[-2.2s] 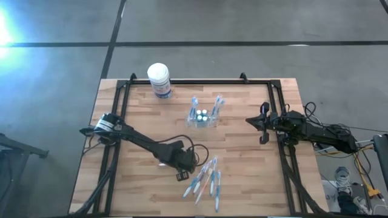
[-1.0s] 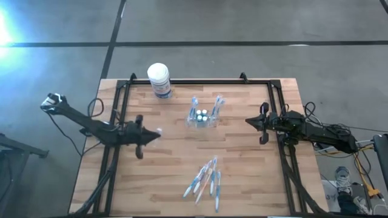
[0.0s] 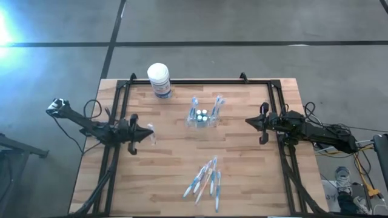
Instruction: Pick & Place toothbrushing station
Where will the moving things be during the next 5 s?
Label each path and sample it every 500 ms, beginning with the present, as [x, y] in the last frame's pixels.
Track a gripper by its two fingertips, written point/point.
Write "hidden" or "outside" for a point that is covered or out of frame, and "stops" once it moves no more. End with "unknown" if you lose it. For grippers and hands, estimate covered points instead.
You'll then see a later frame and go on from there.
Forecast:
purple and white toothbrush: [152, 134] [164, 128] [175, 121] [183, 115] [186, 111] stops
robot's left gripper: [154, 133]/[154, 133] [156, 132]/[156, 132] [174, 125]/[174, 125] [184, 109]/[184, 109] [189, 105]/[189, 105] [190, 103]/[190, 103] [189, 104]/[189, 104] [187, 106]/[187, 106] [185, 108]/[186, 109] [182, 103]/[185, 107] [178, 102]/[181, 109]

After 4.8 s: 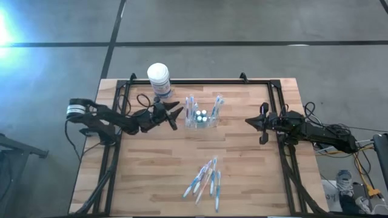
robot's left gripper: [179, 102]/[183, 107] [165, 102]/[166, 106] [154, 116]/[154, 116] [142, 114]/[142, 114] [142, 119]/[142, 119] [150, 122]/[150, 123] [153, 124]/[153, 124] [152, 124]/[152, 125] [153, 126]/[153, 126] stops
robot's right gripper: [245, 121]/[245, 120] [245, 121]/[245, 121] [245, 121]/[245, 121] [245, 121]/[245, 121] [245, 121]/[245, 121] [245, 121]/[245, 121] [245, 121]/[245, 121] [245, 124]/[245, 124] [252, 119]/[252, 119] [238, 124]/[238, 124] [227, 147]/[227, 147]

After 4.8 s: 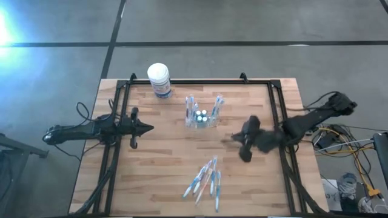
blue and white toothbrush: [218, 191] [218, 191] [218, 191] [218, 191] [217, 191] [218, 190] [223, 187] [227, 181] [223, 171] [221, 155] [232, 142]
robot's right gripper: [232, 137]/[232, 137] [216, 164]/[216, 164] [209, 177]/[212, 174] [217, 185]/[223, 180] [216, 184]/[223, 180] [218, 182]/[225, 177] [222, 180]/[225, 177] [223, 179]/[223, 179] [216, 166]/[216, 166] [221, 148]/[221, 148] [235, 141]/[235, 140]

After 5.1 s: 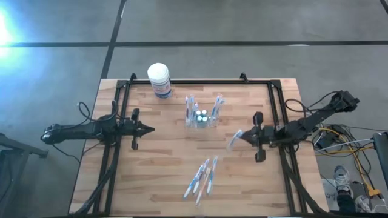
blue and white toothbrush: [235, 140] [242, 139] [244, 139] [244, 136] [233, 125] [223, 113] [217, 109] [216, 109] [215, 110] stops
robot's left gripper: [155, 130]/[155, 131] [155, 130]/[155, 130] [155, 130]/[155, 130] [155, 129]/[155, 130] [154, 124]/[154, 125] stops
robot's right gripper: [237, 137]/[237, 137] [245, 135]/[245, 135] [246, 135]/[246, 135] [247, 132]/[247, 132] [245, 116]/[245, 116] [225, 102]/[225, 102] [222, 101]/[222, 101] [219, 105]/[219, 105] [216, 108]/[216, 108] [215, 111]/[215, 110] [216, 111]/[217, 109]

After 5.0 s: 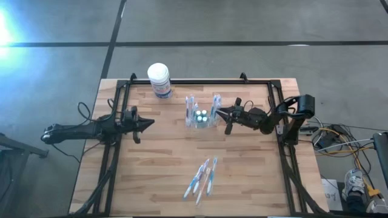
robot's left gripper: [154, 122]/[154, 122] [156, 126]/[156, 126] [160, 126]/[160, 126] [160, 126]/[160, 126] [161, 127]/[161, 128] [162, 129]/[162, 129] [162, 129]/[162, 129] [162, 128]/[162, 129] [162, 129]/[162, 129] [164, 132]/[164, 133] [176, 127]/[176, 127]
robot's right gripper: [216, 111]/[217, 109] [224, 119]/[225, 115] [224, 113]/[224, 112] [219, 105]/[219, 104] [226, 106]/[226, 106] [234, 106]/[234, 106] [229, 124]/[229, 124] [222, 105]/[222, 105] [213, 108]/[213, 108] [226, 115]/[226, 115] [225, 114]/[225, 114]

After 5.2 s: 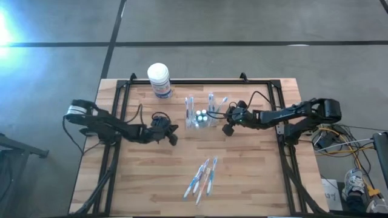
robot's left gripper: [179, 126]/[179, 126] [182, 123]/[182, 123] [184, 121]/[184, 121] [180, 119]/[180, 119] [171, 127]/[172, 127] [162, 132]/[162, 133] [145, 125]/[145, 125] [149, 131]/[149, 132] [148, 126]/[148, 126] [175, 138]/[175, 139] [191, 163]/[192, 164]
robot's right gripper: [223, 115]/[223, 115] [219, 116]/[219, 116] [217, 120]/[217, 120] [217, 121]/[217, 121] [224, 125]/[224, 125] [243, 126]/[243, 126] [248, 127]/[248, 127] [244, 128]/[244, 128] stops

